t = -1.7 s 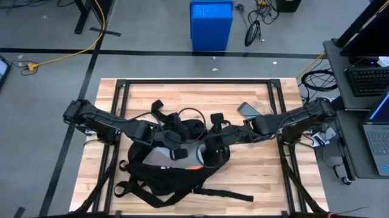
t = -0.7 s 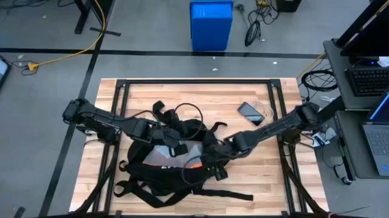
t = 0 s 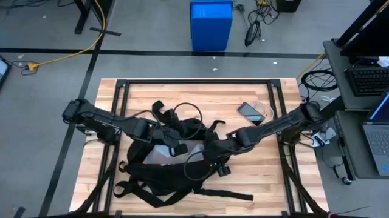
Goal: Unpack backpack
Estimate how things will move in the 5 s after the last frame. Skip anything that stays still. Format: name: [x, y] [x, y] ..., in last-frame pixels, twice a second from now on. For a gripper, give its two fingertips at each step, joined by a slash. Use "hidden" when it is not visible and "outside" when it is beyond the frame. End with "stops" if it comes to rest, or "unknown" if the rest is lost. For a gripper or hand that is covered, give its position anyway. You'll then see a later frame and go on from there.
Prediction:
black backpack: [176, 158] [177, 159] [177, 160] [178, 160] [178, 160] [179, 160] [179, 160] [179, 159] [181, 158] [182, 157] [184, 156]
translucent plastic container: [174, 158] [177, 160] [180, 161] [181, 161] [181, 161] [181, 161] [181, 160] [181, 159] [182, 158] [183, 157] [184, 156]
right gripper: [204, 161]/[201, 158] [208, 162]/[205, 159] [212, 162]/[209, 159] [213, 161]/[210, 158] [211, 159]/[208, 156] [210, 157]/[207, 155] [210, 155]/[207, 153] [210, 153]/[207, 150] [205, 140]/[202, 138] [210, 143]/[207, 141] [215, 146]/[211, 143]

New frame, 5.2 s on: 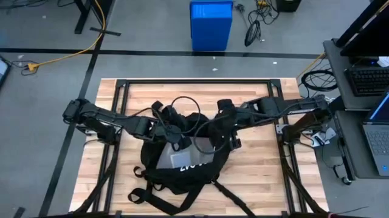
left gripper: [186, 127]/[184, 130] [191, 126]/[189, 131] [193, 127]/[191, 131] [190, 129]/[187, 133] [187, 131]/[184, 134] [187, 131]/[184, 134] [187, 131]/[184, 134] [187, 131]/[184, 134] [184, 132]/[182, 135] [181, 134]/[179, 136] [180, 133]/[177, 136]
right gripper: [217, 147]/[213, 144] [212, 154]/[207, 150] [209, 160]/[203, 155] [210, 164]/[203, 158] [210, 168]/[203, 161] [214, 168]/[208, 161] [205, 170]/[198, 164] [201, 167]/[197, 164] [203, 161]/[199, 158] [206, 155]/[202, 152] [210, 155]/[205, 150]

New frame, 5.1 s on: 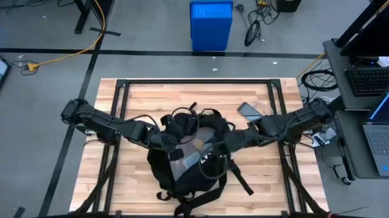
black backpack: [189, 156] [189, 156] [189, 156] [187, 157] [185, 159] [183, 160] stops
left gripper: [179, 133]/[177, 136] [178, 133]/[176, 135] [177, 133]/[175, 135] [176, 134]/[173, 136] [173, 137]/[171, 140] [171, 141]/[168, 143] [169, 142]/[166, 144] [171, 137]/[168, 139] [172, 133]/[170, 135] stops
right gripper: [211, 155]/[205, 150] [207, 156]/[201, 152] [203, 158]/[197, 154] [199, 159]/[194, 155] [198, 159]/[193, 155] [196, 159]/[192, 155] [215, 151]/[211, 144] [242, 135]/[239, 126] [248, 127]/[247, 116] [250, 123]/[252, 111] [248, 121]/[255, 109]

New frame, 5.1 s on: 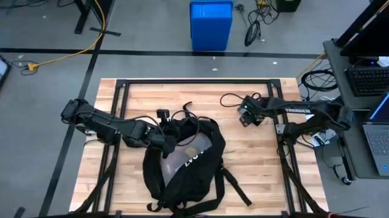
smartphone: [250, 113] [250, 113] [250, 113] [249, 114] [247, 117] [245, 123] [244, 134] [242, 137] stops
thin white cable: [262, 112] [262, 113] [262, 113] [261, 113] [260, 114] [259, 117] [257, 122] hidden hidden hidden hidden
right gripper: [248, 121]/[255, 109] [247, 120]/[255, 109] [246, 119]/[255, 108] [246, 119]/[254, 109] [244, 121]/[252, 112] [242, 127]/[249, 117] [240, 137]/[247, 127] [237, 140]/[244, 130] stops

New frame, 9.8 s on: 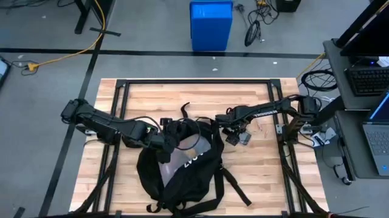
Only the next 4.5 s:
right gripper: [232, 138]/[240, 127] [232, 139]/[239, 127] [230, 139]/[238, 128] [232, 139]/[239, 127] [232, 139]/[239, 128] [232, 140]/[239, 128] [233, 140]/[238, 128] [232, 141]/[237, 130] [232, 144]/[236, 132] [222, 156]/[221, 147]

